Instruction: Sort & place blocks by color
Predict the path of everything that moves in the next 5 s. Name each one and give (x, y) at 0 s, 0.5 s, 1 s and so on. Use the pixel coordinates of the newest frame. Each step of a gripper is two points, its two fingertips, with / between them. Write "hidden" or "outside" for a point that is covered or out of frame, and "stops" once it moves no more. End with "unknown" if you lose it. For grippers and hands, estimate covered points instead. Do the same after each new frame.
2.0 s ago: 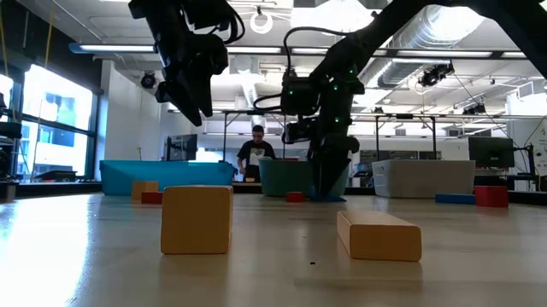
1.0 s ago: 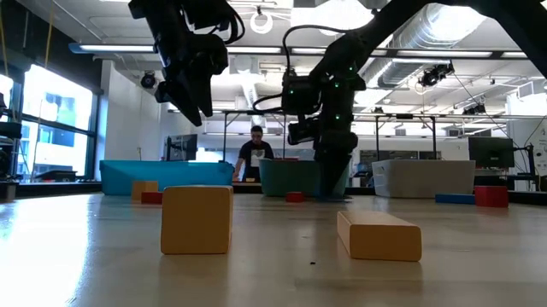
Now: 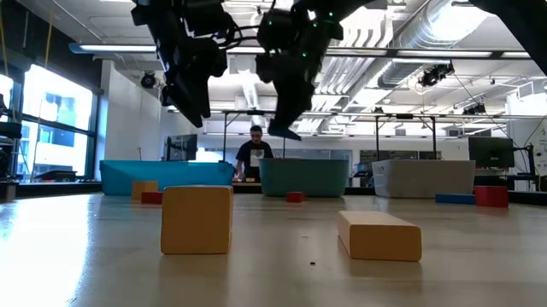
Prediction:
blue wedge block: (283, 133) (265, 110) (247, 88) (239, 74) (236, 65) (234, 61) (228, 67) (208, 93) (189, 113) (178, 122) hidden
robot's left gripper: (200, 127)/(207, 118) (195, 132)/(204, 125) (207, 123)/(214, 111) (221, 89)/(221, 71) (228, 74)/(225, 55) (228, 69)/(227, 57) (228, 68)/(227, 59) (223, 86)/(224, 78) (195, 126)/(200, 121) (191, 137)/(197, 134) (198, 150)/(205, 146)
robot's right gripper: (277, 130)/(280, 133) (242, 103)/(246, 108) (229, 78)/(234, 84) (222, 59)/(225, 68) (216, 51)/(220, 60) (217, 48)/(220, 58) (216, 48)/(221, 61) (221, 48)/(227, 68) (225, 71)/(234, 91) (249, 116)/(266, 128) (269, 140)/(291, 146)

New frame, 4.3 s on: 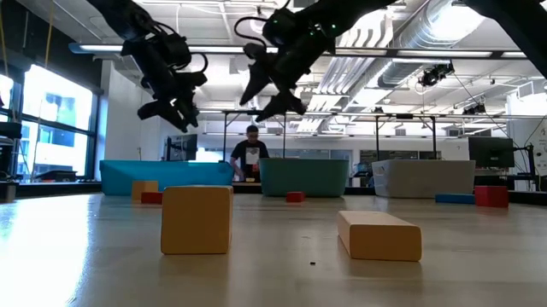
flat red block: (295, 197) (295, 197) (295, 197) (295, 197) (295, 197) (295, 197) (297, 197) (315, 170) (341, 132) (375, 129) (408, 149)
robot's left gripper: (188, 131)/(194, 127) (196, 145)/(202, 142) (198, 152)/(206, 149) stops
robot's right gripper: (240, 104)/(254, 119) (263, 128)/(283, 136) (269, 159)/(292, 164) (276, 184)/(301, 184) (281, 184)/(308, 185) (282, 196)/(309, 195) (293, 204)/(301, 204) (313, 174)/(320, 173) (337, 135)/(342, 133) (376, 118)/(380, 114) (407, 152)/(412, 150)

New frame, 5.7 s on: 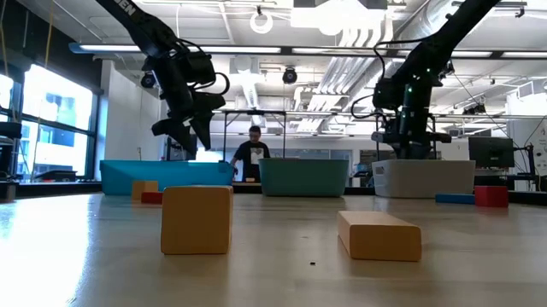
robot's left gripper: (196, 154)/(208, 149) (196, 154)/(208, 149) (199, 152)/(211, 147) (205, 143)/(215, 137) (209, 121)/(216, 113) (209, 115)/(212, 106) (210, 112)/(213, 102) (208, 108)/(215, 94) (199, 99)/(212, 81) (192, 93)/(204, 72) (190, 92)/(203, 71)
robot's right gripper: (403, 174)/(410, 173) (403, 174)/(412, 175) (396, 162)/(409, 164) (394, 140)/(408, 144) (418, 127)/(431, 133) (464, 108)/(475, 116) outside outside outside outside outside

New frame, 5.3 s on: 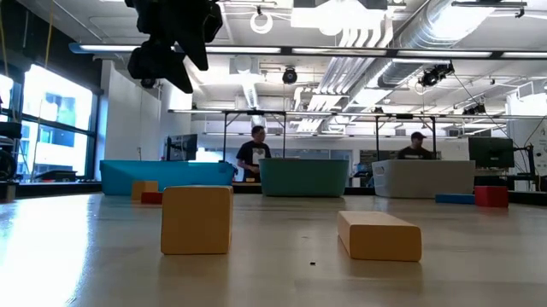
blue rectangular block: hidden hidden (402, 64) (341, 56) (286, 34) (274, 25) (272, 26) (274, 38) (277, 40) (267, 59) (249, 92)
robot's left gripper: (190, 92)/(204, 71) (217, 83)/(229, 61) (247, 67)/(253, 42) (252, 69)/(253, 44) (250, 51)/(241, 21) (263, 34)/outside (269, 38)/(265, 4) (279, 48)/(279, 17) (280, 41)/(280, 28) (278, 47)/(278, 34) (254, 93)/(257, 85)
robot's right gripper: outside outside (492, 75)/(500, 93) (323, 62)/(332, 78) (272, 29)/(277, 46) (267, 24)/(270, 40) (264, 24)/(266, 39) (268, 37)/(270, 51) (270, 40)/(271, 53) (270, 41)/(273, 61) (277, 62)/(283, 86)

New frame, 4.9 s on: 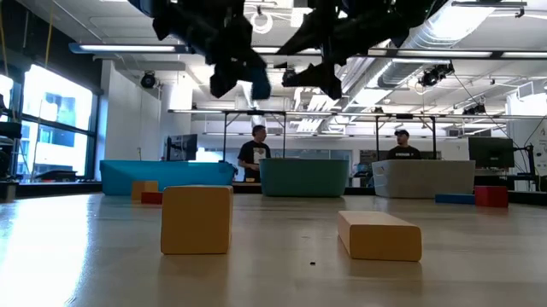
blue rectangular block: (257, 78) (220, 127) (185, 147) (180, 159) hidden hidden hidden hidden hidden hidden hidden
robot's left gripper: (263, 79)/(265, 69) (217, 124)/(222, 121) (185, 139)/(192, 137) (178, 161)/(188, 159) (174, 162)/(187, 160) (179, 156)/(194, 152) (196, 140)/(202, 132) (198, 133)/(197, 122) (188, 132)/(182, 120) (180, 119)/(176, 111) (167, 105)/(168, 97)
robot's right gripper: (275, 57)/(281, 83) (283, 73)/(288, 93) (293, 89)/(299, 105) (298, 96)/(304, 111) (300, 100)/(307, 114) (300, 100)/(307, 114) (292, 88)/(299, 107) (285, 70)/(298, 98) outside/(286, 38) outside outside

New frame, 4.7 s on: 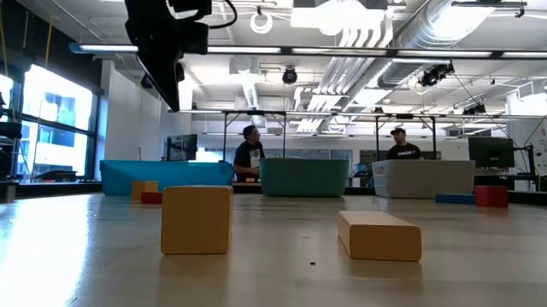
flat orange block: (379, 235) (379, 235) (379, 235) (381, 235) (391, 233) (400, 232) (327, 176) (279, 136) (284, 137) (289, 140) (298, 148)
robot's left gripper: (177, 111)/(175, 103) (157, 107)/(160, 98) (153, 105)/(158, 96) (152, 103)/(157, 95) (156, 104)/(160, 98) (158, 104)/(161, 100) (158, 104)/(161, 100) (160, 105)/(161, 102) (161, 107)/(162, 104) (158, 109)/(167, 105) (155, 110)/(170, 105)
robot's right gripper: outside outside/(268, 20) (323, 94)/(398, 126) (337, 204)/(418, 220) (371, 237)/(425, 243) (389, 236)/(420, 239) (313, 175)/(341, 181) (273, 137)/(290, 140) (270, 129)/(280, 129) (292, 142)/(297, 141) (302, 152)/(305, 152)

